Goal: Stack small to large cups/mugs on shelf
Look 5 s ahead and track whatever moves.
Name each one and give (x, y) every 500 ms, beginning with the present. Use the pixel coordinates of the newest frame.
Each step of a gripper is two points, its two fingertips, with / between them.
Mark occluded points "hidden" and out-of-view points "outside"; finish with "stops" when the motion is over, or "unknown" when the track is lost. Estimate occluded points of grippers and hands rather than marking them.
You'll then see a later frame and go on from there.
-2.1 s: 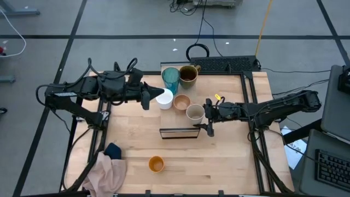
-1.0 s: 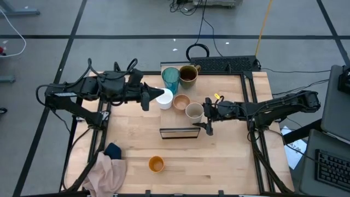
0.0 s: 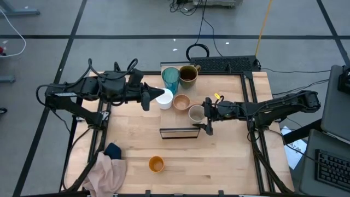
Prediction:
robot's left gripper: (165, 91)/(165, 91) (165, 91)/(165, 91) (165, 91)/(165, 91) (165, 91)/(165, 91) (165, 91)/(165, 91) (165, 91)/(165, 91) (165, 91)/(165, 91) (165, 91)/(165, 91) (165, 91)/(165, 91) (165, 94)/(165, 94) (155, 111)/(155, 111)
robot's right gripper: (192, 124)/(193, 111) (193, 125)/(193, 112) (196, 124)/(196, 111) (201, 124)/(201, 111) (203, 124)/(204, 112) (205, 125)/(206, 117) (205, 119)/(205, 119) (203, 121)/(203, 121) (199, 121)/(199, 121) (198, 121)/(198, 121) (207, 131)/(207, 131)

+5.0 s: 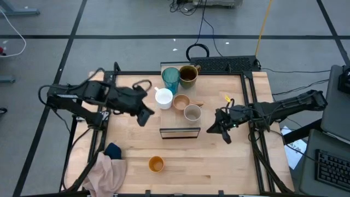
orange cup: (156, 164) (156, 164) (156, 164) hidden hidden hidden (157, 165) (157, 166) (165, 163) (168, 160) (170, 152)
robot's left gripper: (155, 111)/(155, 111) (149, 144)/(152, 148) (145, 155)/(150, 161) (147, 157)/(152, 163) (149, 152)/(153, 159) (152, 156)/(154, 160) (155, 158)/(155, 158) (155, 160)/(155, 160) (162, 158)/(162, 158) (163, 154)/(163, 154) (162, 148)/(162, 148)
robot's right gripper: (207, 131)/(207, 131) (211, 137)/(211, 137) (215, 141)/(215, 140) (216, 142)/(216, 140) (217, 141)/(217, 139) (217, 141)/(217, 139) (217, 141)/(217, 139) (217, 140)/(217, 139) (216, 138)/(216, 137) (215, 137)/(215, 135) (214, 134)/(214, 133)

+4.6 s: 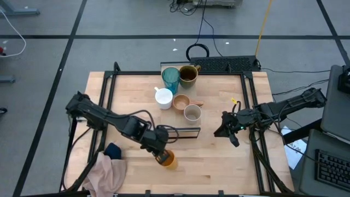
orange cup: (168, 160) (170, 150) (169, 135) (165, 118) (163, 112) (163, 114) (164, 117) (166, 118) (168, 118) stops
robot's left gripper: (163, 153)/(163, 153) (161, 148)/(161, 148) (164, 131)/(164, 131) (153, 110)/(153, 110) (153, 106)/(153, 106) (154, 110)/(154, 110) (158, 109)/(158, 109) (159, 111)/(159, 111) (161, 110)/(162, 111) (163, 111)/(165, 112) (162, 112)/(165, 113)
robot's right gripper: (215, 136)/(215, 134) (214, 134)/(214, 133) (213, 133)/(213, 132) (213, 133)/(212, 131) (212, 132)/(212, 131) (211, 130)/(211, 128) stops

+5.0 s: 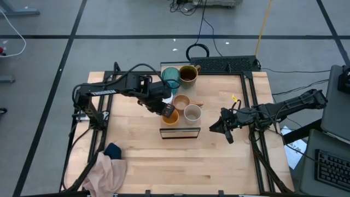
robot's left gripper: (162, 112)/(165, 113) (159, 105)/(161, 106) (149, 99)/(150, 102) (146, 100)/(145, 104) (144, 108)/(143, 112) (144, 121)/(143, 124) (142, 120)/(141, 123) (140, 124)/(138, 127) (142, 122)/(141, 125) (144, 119)/(143, 122) (144, 119)/(143, 122)
robot's right gripper: (210, 130)/(210, 128) (210, 130)/(210, 128) (208, 128)/(208, 126) (216, 121)/(215, 118) (219, 120)/(218, 118) (218, 119)/(217, 117) (215, 123)/(215, 121) (215, 122)/(214, 120) (213, 119)/(213, 117) stops

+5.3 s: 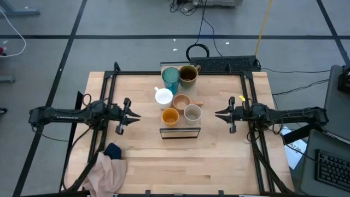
robot's left gripper: (141, 118)/(141, 120) (131, 116)/(130, 119) (132, 116)/(131, 119) (137, 120)/(136, 123) (137, 118)/(136, 120) (138, 111)/(138, 114) stops
robot's right gripper: (215, 116)/(215, 115) (220, 112)/(220, 111) (222, 113)/(222, 111) (219, 116)/(219, 114) stops

